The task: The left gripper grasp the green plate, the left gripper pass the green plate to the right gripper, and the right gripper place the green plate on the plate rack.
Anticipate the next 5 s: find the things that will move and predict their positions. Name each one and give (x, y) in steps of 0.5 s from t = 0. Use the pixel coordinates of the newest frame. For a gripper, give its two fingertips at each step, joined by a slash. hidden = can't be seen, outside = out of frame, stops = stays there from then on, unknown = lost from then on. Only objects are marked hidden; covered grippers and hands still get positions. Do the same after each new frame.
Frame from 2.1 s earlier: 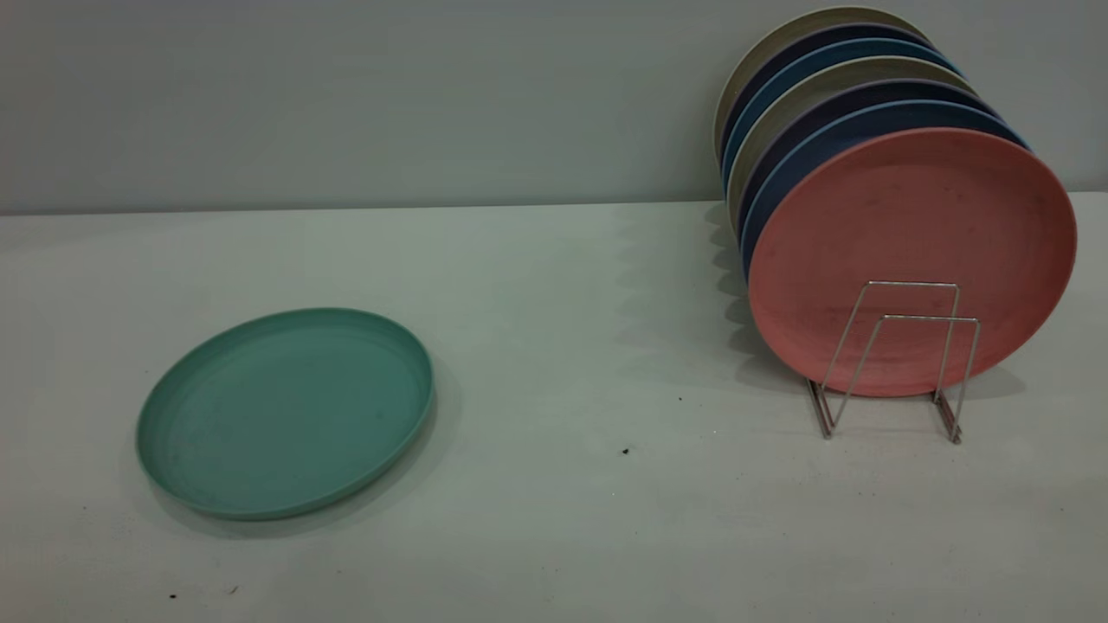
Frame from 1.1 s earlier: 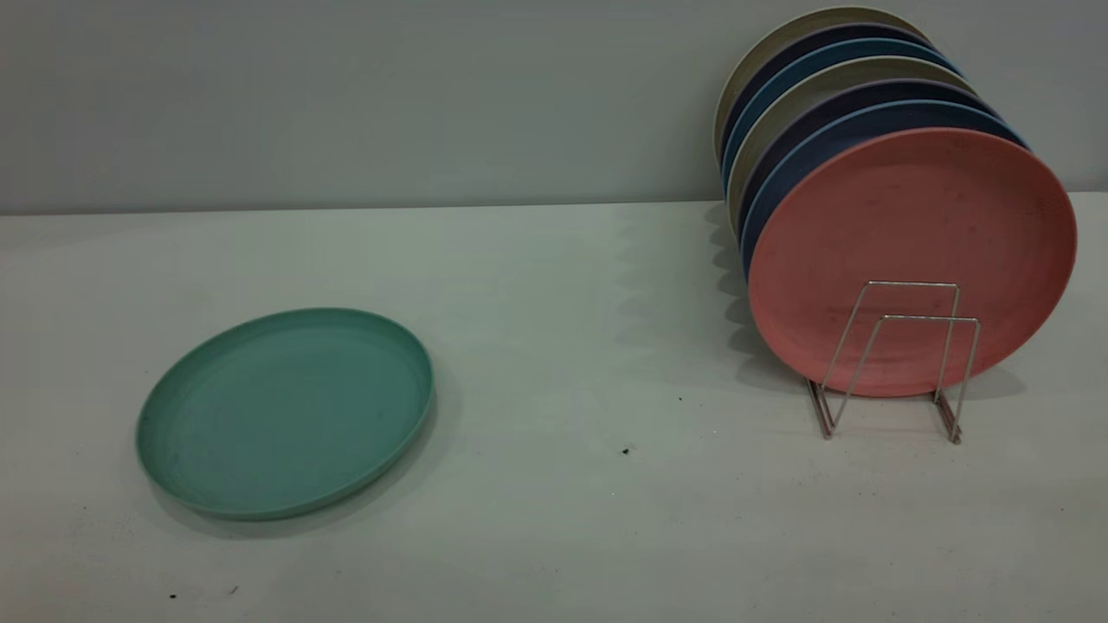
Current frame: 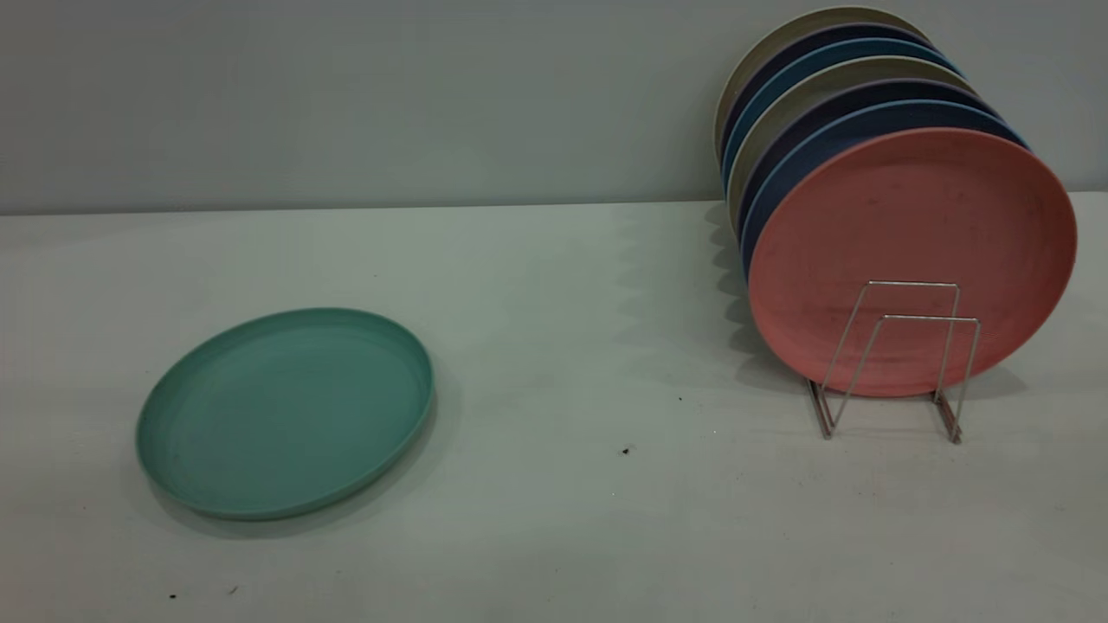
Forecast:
green plate: (286, 414) (286, 414) (286, 414) (286, 414) (286, 414) (291, 414) (322, 406) (378, 386) (492, 427) (544, 420) (574, 356)
robot's left gripper: outside outside outside (77, 367)/(144, 345) (129, 416)/(189, 394) (160, 441)/(199, 425) (187, 443)/(192, 441) (249, 373)/(251, 372) (423, 381)/(424, 382) (442, 333)/(443, 334) (471, 280)/(472, 280)
robot's right gripper: outside outside (571, 168)/(638, 165) (508, 226)/(580, 227) (518, 208)/(591, 208) (519, 206)/(592, 206) (523, 233)/(596, 237) (564, 275)/(623, 283) (620, 236)/(666, 244) (655, 277)/(697, 272) (645, 265)/(688, 264)

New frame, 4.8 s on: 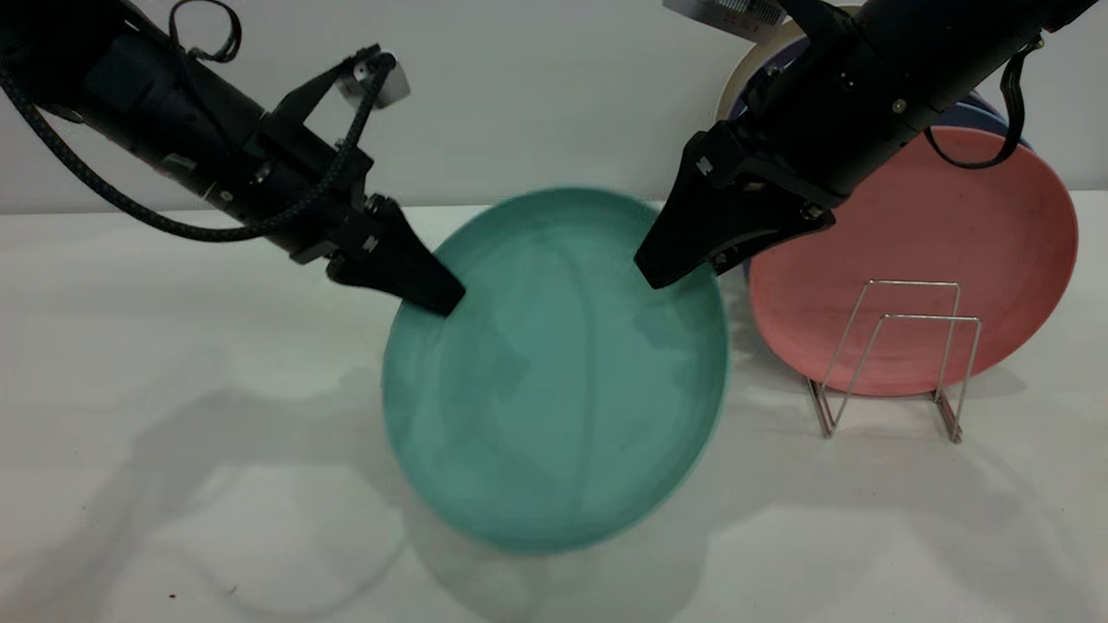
green plate: (556, 370) (601, 334) (607, 321) (599, 333) (644, 334) (752, 230) (866, 119) (919, 109) (925, 116) (921, 141) (930, 93)
robot's left gripper: (455, 301)/(456, 302) (496, 266)/(497, 267) (503, 255)/(505, 257) (492, 243)/(524, 257) (451, 198)/(478, 203) (341, 150)/(369, 143) stops
robot's right gripper: (651, 273)/(694, 269) (643, 261)/(682, 261) (665, 261)/(677, 260) (665, 268)/(675, 267) (699, 284)/(709, 282) (790, 140)/(793, 132) (902, 24)/(901, 8) (976, 28)/(977, 13) (963, 54)/(964, 40) (944, 100)/(945, 87) (976, 10)/outside

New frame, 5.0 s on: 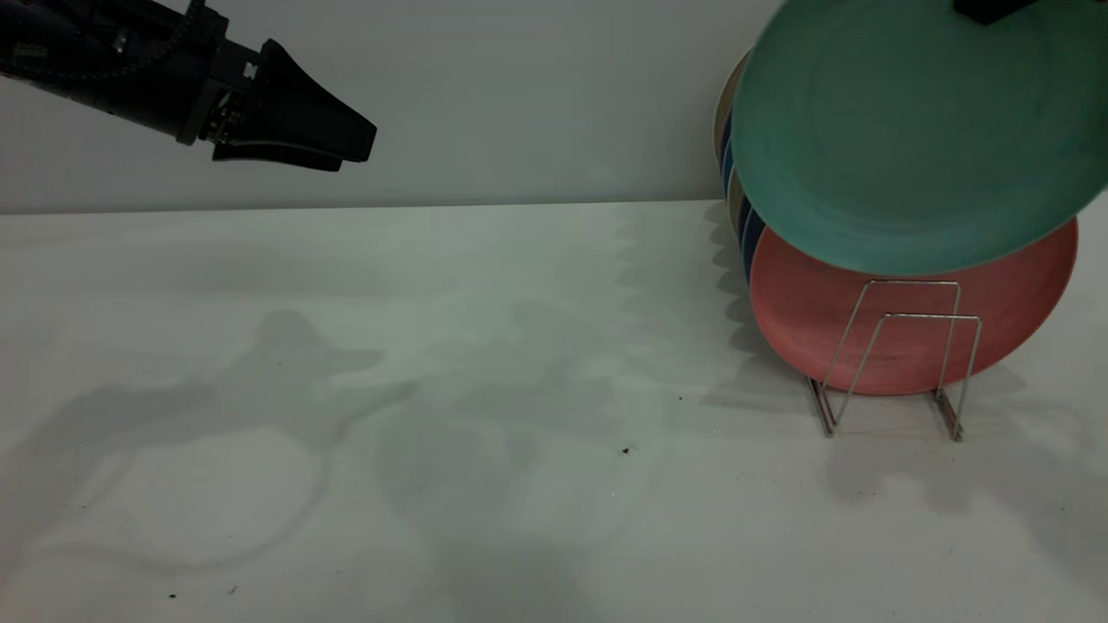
green plate: (930, 93) (926, 147) (919, 237) (916, 270) (912, 303) stops
robot's left gripper: (345, 153)/(371, 143) (345, 155)/(371, 144) (343, 160)/(369, 150) (343, 160)/(369, 150) (345, 161)/(370, 150) (328, 136)/(354, 121) (83, 68)/(138, 43) outside outside outside outside
robot's right gripper: (976, 10)/outside (967, 77)/(969, 62) (943, 169)/(944, 155) (922, 173)/(925, 157) (908, 203)/(923, 142) (910, 38)/(955, 19) outside outside outside outside outside

